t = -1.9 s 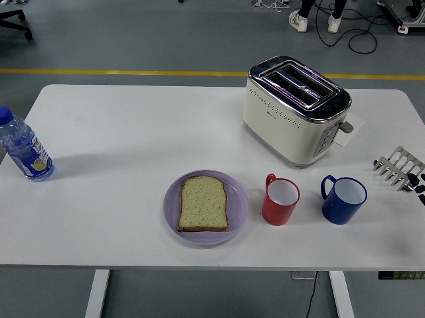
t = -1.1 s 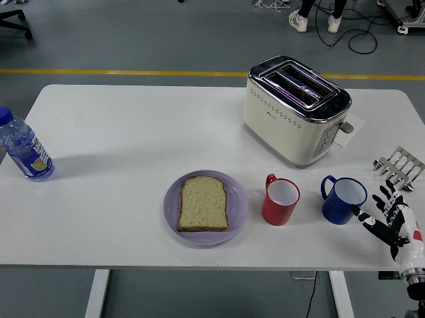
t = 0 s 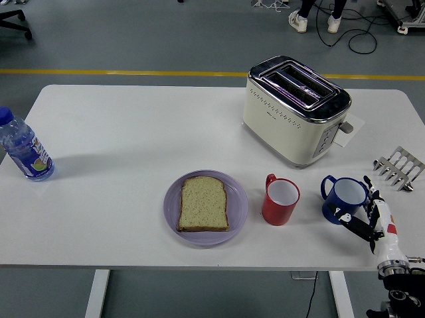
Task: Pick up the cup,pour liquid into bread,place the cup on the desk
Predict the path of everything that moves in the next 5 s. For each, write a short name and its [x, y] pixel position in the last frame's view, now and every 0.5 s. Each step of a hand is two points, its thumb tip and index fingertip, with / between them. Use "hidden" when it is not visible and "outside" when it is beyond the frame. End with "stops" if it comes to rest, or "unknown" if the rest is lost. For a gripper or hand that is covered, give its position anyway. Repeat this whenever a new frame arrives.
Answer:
blue mug: [344, 200] [344, 200] [344, 200] [344, 200] [343, 199] [344, 198] [348, 197] [353, 193] [351, 179] [351, 156] [328, 135]
white and black robot hand: [330, 205]/[365, 177] [324, 204]/[361, 178] [321, 202]/[359, 176] [321, 201]/[358, 175] [319, 199]/[355, 172] [321, 197]/[357, 170] [328, 194]/[355, 170] [333, 190]/[355, 170] [330, 178]/[352, 154] [328, 156]/[350, 129] [306, 144]/[323, 111]

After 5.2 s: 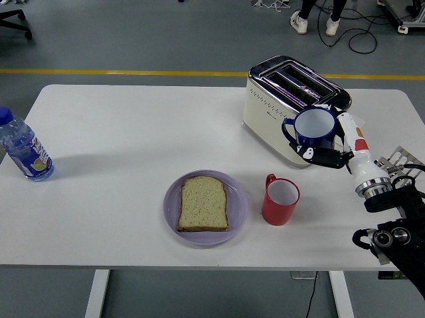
blue mug: [312, 130] [274, 136] [253, 140] [243, 140] [239, 135] [235, 130] [236, 127] [238, 123] [260, 114] [302, 96] [352, 93]
white and black robot hand: [292, 144]/[306, 107] [256, 154]/[258, 115] [241, 160]/[234, 121] [236, 158]/[222, 122] [235, 152]/[214, 119] [234, 145]/[209, 117] [234, 142]/[210, 115] [236, 138]/[211, 108] [248, 131]/[240, 91] [284, 115]/[292, 71] [332, 105]/[349, 65]

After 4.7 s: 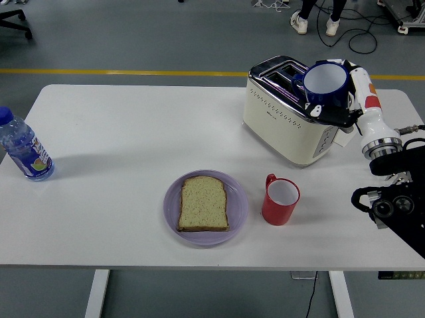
blue mug: [323, 88] [370, 95] [411, 103] [416, 126] [402, 150] [386, 170] [380, 185] [372, 192] [366, 193] [362, 193] [359, 195]
white and black robot hand: [305, 107]/[317, 63] [349, 103]/[370, 67] [389, 100]/[418, 72] [396, 122]/[424, 97] [381, 146]/[412, 123] [362, 168]/[389, 144] [358, 183]/[382, 160] [350, 189]/[373, 166] [345, 192]/[367, 169] [341, 192]/[363, 169] [339, 193]/[361, 171]

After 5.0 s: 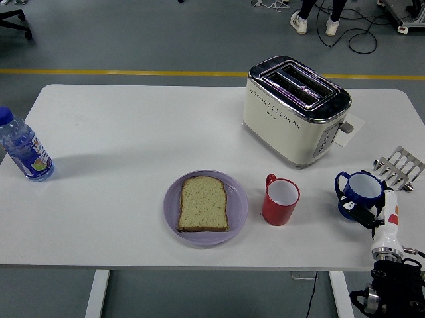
blue mug: [359, 195] [359, 196] [358, 197] [359, 197] [361, 197] [361, 198] [358, 199] [355, 204] stops
white and black robot hand: [339, 193]/[361, 171] [339, 194]/[363, 171] [339, 194]/[367, 170] [339, 194]/[370, 167] [341, 194]/[376, 165] [340, 195]/[377, 166] [339, 192]/[378, 162] [342, 181]/[384, 148] [347, 168]/[395, 133] [391, 150]/[414, 119] [417, 139]/[424, 111]

